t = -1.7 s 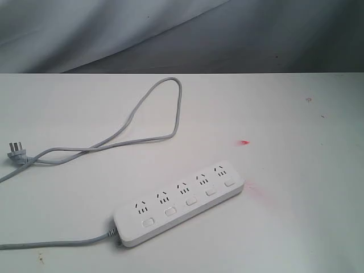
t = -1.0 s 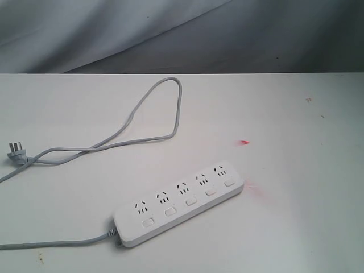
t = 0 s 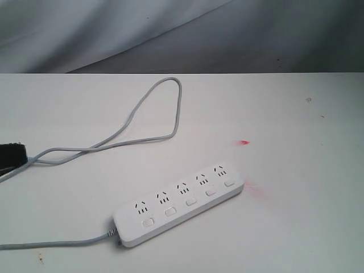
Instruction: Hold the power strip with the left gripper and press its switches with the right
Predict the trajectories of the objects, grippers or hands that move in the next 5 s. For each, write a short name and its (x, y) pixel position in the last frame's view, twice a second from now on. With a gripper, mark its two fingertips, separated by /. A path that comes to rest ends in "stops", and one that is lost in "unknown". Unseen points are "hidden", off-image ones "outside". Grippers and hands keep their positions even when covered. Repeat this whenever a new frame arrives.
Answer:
robot's left gripper: (38, 161)/(38, 161) (117, 200)/(117, 200) (157, 217)/(157, 217) (149, 231)/(149, 231) (146, 245)/(146, 245) (145, 243)/(145, 243) stops
robot's right gripper: outside (285, 138)/(285, 138) (260, 149)/(260, 149) (254, 163)/(254, 163) (248, 164)/(248, 164) (230, 169)/(230, 169) (230, 176)/(230, 176) (228, 176)/(228, 176) (228, 175)/(228, 175) (227, 180)/(227, 180) (228, 184)/(228, 184)

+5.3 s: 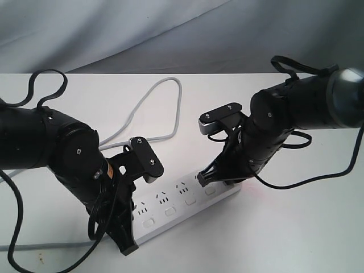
robot's right gripper: (229, 186)/(229, 186) (229, 170)/(229, 170) (212, 179)/(212, 179) (211, 188)/(211, 188) (209, 190)/(209, 190) (209, 196)/(209, 196) (209, 197)/(209, 197) (207, 178)/(207, 178) (192, 183)/(192, 183) (193, 193)/(193, 193) (189, 194)/(189, 194)

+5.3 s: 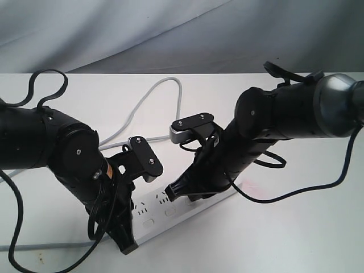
robot's right gripper: (189, 196)/(189, 196) (189, 202)/(189, 202) (181, 207)/(181, 207) (187, 197)/(187, 197) (193, 186)/(193, 186) (185, 194)/(185, 194) (184, 200)/(184, 200) (189, 200)/(189, 200) (190, 200)/(190, 200) (191, 205)/(191, 205) (195, 196)/(195, 196)

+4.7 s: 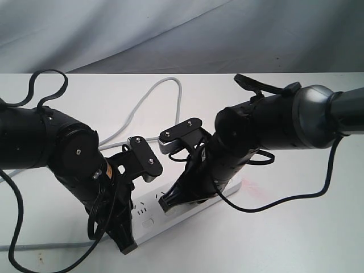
robot's left gripper: (145, 240)/(145, 240) (145, 241)/(145, 241) (145, 241)/(145, 241) (165, 192)/(165, 192) (147, 112)/(147, 112) (90, 112)/(90, 112) (90, 156)/(90, 156) (142, 190)/(142, 190) (153, 211)/(153, 211) (153, 217)/(153, 217) (153, 227)/(153, 227)
robot's right gripper: (191, 206)/(191, 206) (205, 165)/(205, 165) (209, 159)/(209, 159) (213, 139)/(213, 139) (272, 81)/(272, 81) outside (317, 151)/(317, 151) (222, 168)/(222, 168) (193, 180)/(193, 180) (190, 192)/(190, 192) (189, 190)/(189, 190)

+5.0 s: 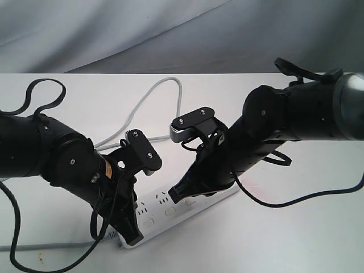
robot's left gripper: (153, 227)/(153, 227) (153, 227)/(153, 227) (153, 227)/(153, 227) (153, 227)/(153, 227) (153, 227)/(153, 227) (154, 225)/(154, 225) (131, 130)/(131, 130) (24, 141)/(24, 141) (17, 169)/(17, 169) (21, 174)/(21, 174) (13, 170)/(13, 170)
robot's right gripper: (189, 190)/(189, 190) (190, 198)/(190, 198) (192, 202)/(192, 202) (192, 205)/(192, 205) (193, 178)/(193, 178) (194, 172)/(194, 172) (279, 152)/(279, 152) outside outside outside outside

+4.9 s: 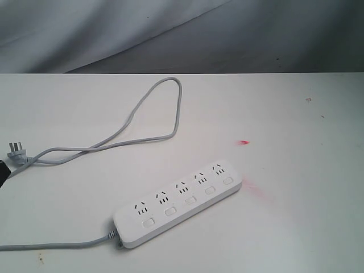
robot's left gripper: (20, 174)/(20, 174) outside outside outside stops

